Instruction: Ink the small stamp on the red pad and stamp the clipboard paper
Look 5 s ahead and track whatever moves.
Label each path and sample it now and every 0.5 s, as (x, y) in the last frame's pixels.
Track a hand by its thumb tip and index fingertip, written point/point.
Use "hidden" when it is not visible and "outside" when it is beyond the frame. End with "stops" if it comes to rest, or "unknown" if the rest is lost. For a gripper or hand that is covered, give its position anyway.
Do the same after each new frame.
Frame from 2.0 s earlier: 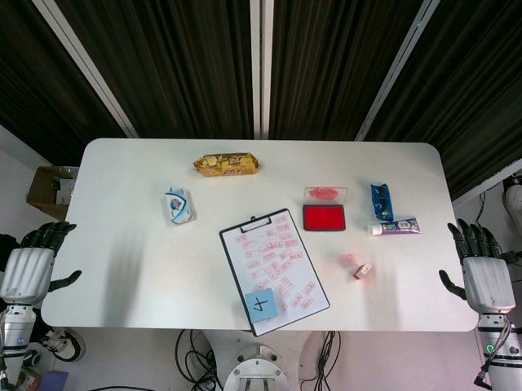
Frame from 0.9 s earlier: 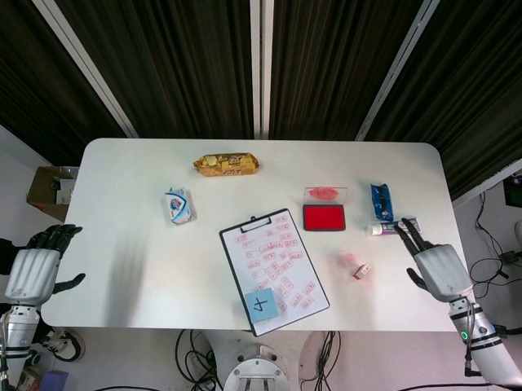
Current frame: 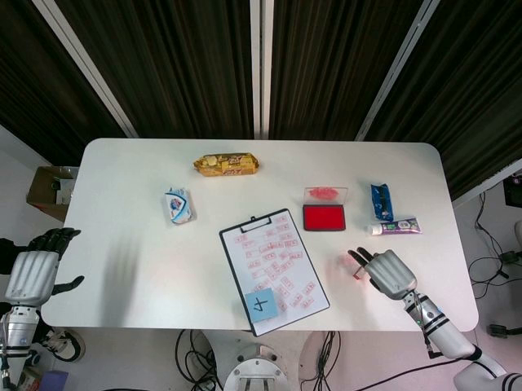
small white and red stamp: (362, 271) (362, 271) (362, 271) (361, 270) (360, 269) (353, 252) (337, 220) (324, 216) (324, 216) (325, 216) (321, 211)
right robot hand: (370, 279)/(349, 252) (364, 275)/(352, 260) (363, 275)/(352, 261) (361, 274)/(352, 261) (360, 273)/(352, 261) (355, 257)/(347, 244) (338, 225)/(331, 210) (325, 221)/(316, 204) (325, 221)/(316, 204) (325, 221)/(316, 204) (321, 216)/(314, 199)

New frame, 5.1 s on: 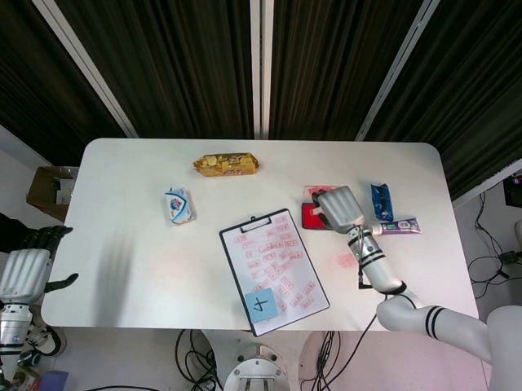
small white and red stamp: (320, 210) (308, 248) (308, 263) (302, 265) (298, 267) (296, 267) (296, 267) (294, 266) (305, 261) (338, 257) (347, 259)
right robot hand: (320, 215)/(313, 198) (310, 253)/(299, 238) (310, 268)/(298, 252) (304, 270)/(291, 254) (300, 271)/(286, 255) (298, 272)/(285, 256) (298, 272)/(284, 257) (296, 270)/(283, 255) (306, 266)/(295, 250) (339, 262)/(328, 245) (347, 263)/(338, 245)

